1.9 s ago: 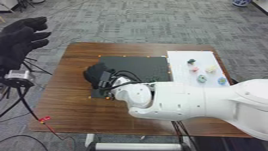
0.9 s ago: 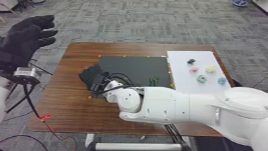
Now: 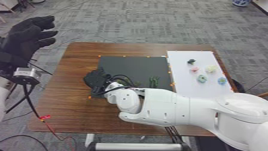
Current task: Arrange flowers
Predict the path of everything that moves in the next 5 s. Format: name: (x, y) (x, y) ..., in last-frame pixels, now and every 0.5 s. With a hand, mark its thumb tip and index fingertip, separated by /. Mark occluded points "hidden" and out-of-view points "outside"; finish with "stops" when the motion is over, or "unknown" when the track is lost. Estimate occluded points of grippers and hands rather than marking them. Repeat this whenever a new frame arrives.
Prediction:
white flower: hidden hidden hidden (97, 95) (97, 95) hidden hidden hidden hidden (101, 89) (101, 89)
left robot hand: (39, 28)/(54, 18) (39, 29)/(54, 18) (37, 30)/(53, 19) (32, 33)/(48, 22) (31, 36)/(47, 26) (31, 36)/(47, 26) (32, 36)/(47, 25) (32, 36)/(47, 25) (32, 36)/(47, 25) (32, 36)/(47, 26) (31, 38)/(47, 27)
right robot hand: (93, 91)/(85, 82) (94, 91)/(87, 82) (93, 90)/(85, 79) (90, 88)/(80, 75) (100, 88)/(88, 87) (99, 92)/(90, 90) (98, 97)/(92, 94) (98, 98)/(93, 94) (99, 95)/(94, 90) (94, 94)/(89, 90) (116, 90)/(112, 85)

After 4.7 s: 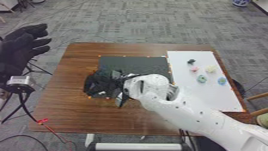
pale mint flower: (202, 78) (202, 78) (202, 78) (202, 78) (200, 79) (195, 79) (190, 80) (190, 80) (190, 80) (185, 79) (152, 77)
left robot hand: (31, 36)/(47, 26) (31, 39)/(46, 28) (30, 41)/(46, 31) (30, 43)/(45, 32) (29, 43)/(44, 33) (28, 44)/(43, 33) (27, 44)/(42, 34) (28, 44)/(43, 34) (28, 44)/(42, 34) (27, 44)/(41, 34) (29, 42)/(44, 31)
right robot hand: (91, 94)/(85, 91) (133, 87)/(130, 81) (174, 80)/(176, 72) (199, 78)/(204, 70) (199, 82)/(203, 75) (196, 82)/(198, 75) (195, 84)/(196, 77) (191, 86)/(192, 77) (187, 87)/(188, 77) (184, 84)/(183, 77) (152, 81)/(150, 73)

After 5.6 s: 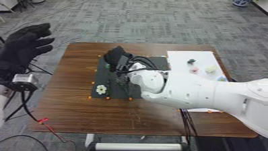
pale mint flower: (109, 66) (97, 68) (100, 71) (103, 73) (105, 75) (106, 75) (107, 76) stops
left robot hand: (35, 36)/(50, 25) (42, 29)/(57, 18) (44, 29)/(58, 18) (45, 29)/(59, 18) (45, 29)/(59, 19) (45, 30)/(59, 19) (43, 31)/(58, 20) (40, 35)/(55, 25) (38, 46)/(52, 36) (41, 49)/(55, 40) (38, 49)/(52, 39)
right robot hand: (111, 70)/(106, 61) (98, 71)/(91, 62) (100, 73)/(95, 65) (103, 75)/(98, 67) (105, 76)/(99, 68) (106, 77)/(100, 69) (106, 75)/(100, 65) (116, 68)/(112, 54) (162, 60)/(165, 43) (186, 77)/(189, 64) (206, 78)/(212, 66)

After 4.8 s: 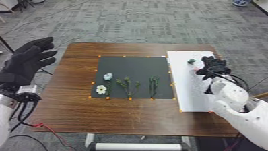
blue flower: hidden (222, 81) (219, 81) hidden (176, 73) (125, 67) (116, 70) hidden hidden hidden (123, 77)
left robot hand: (39, 49)/(53, 39) (36, 49)/(51, 39) (36, 49)/(50, 39) (36, 49)/(50, 39) (35, 49)/(49, 39) (38, 41)/(52, 31) (35, 27)/(50, 17) (37, 29)/(51, 19) (38, 31)/(53, 21) (39, 33)/(54, 23) (38, 34)/(53, 25)
right robot hand: (197, 73)/(203, 59) (219, 86)/(225, 77) (216, 84)/(222, 78) (215, 83)/(219, 76) (175, 76)/(177, 68) (126, 70)/(123, 61) (117, 74)/(113, 64) (119, 75)/(115, 66) (120, 77)/(117, 68) (121, 77)/(117, 68) (121, 72)/(117, 57)

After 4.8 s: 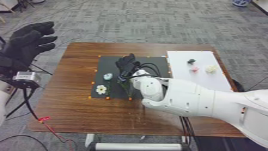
pink flower: (194, 69) (194, 69) hidden hidden hidden (142, 67) (132, 73) (133, 77) (134, 78) stops
left robot hand: (39, 33)/(54, 23) (36, 37)/(51, 27) (34, 43)/(49, 33) (36, 46)/(51, 36) (37, 47)/(51, 37) (37, 42)/(51, 32) (33, 33)/(48, 24) (32, 30)/(48, 20) (32, 30)/(48, 20) (33, 31)/(49, 20) (31, 41)/(46, 31)
right robot hand: (121, 76)/(117, 65) (126, 66)/(122, 44) (182, 62)/(185, 42) (189, 79)/(192, 67) (181, 76)/(182, 67) (147, 72)/(144, 62) (133, 76)/(129, 66) (133, 80)/(129, 70) (135, 80)/(131, 70) (133, 78)/(131, 67) (151, 70)/(153, 58)

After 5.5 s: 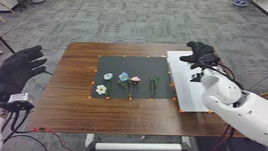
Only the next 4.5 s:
cream yellow flower: hidden hidden hidden hidden hidden (217, 69) hidden (202, 70) (166, 62) (152, 70)
left robot hand: (27, 57)/(41, 47) (31, 53)/(45, 44) (31, 53)/(45, 44) (30, 53)/(44, 43) (31, 52)/(44, 43) (31, 52)/(45, 43) (31, 52)/(45, 43) (31, 52)/(45, 43) (33, 51)/(47, 42) (33, 50)/(47, 41)
right robot hand: (180, 58)/(188, 44) (201, 71)/(209, 58) (203, 77)/(207, 66) (200, 71)/(203, 61) (201, 68)/(206, 55) (214, 73)/(218, 63) (209, 74)/(211, 65) (200, 72)/(201, 64) (169, 65)/(168, 56) (154, 73)/(151, 63)

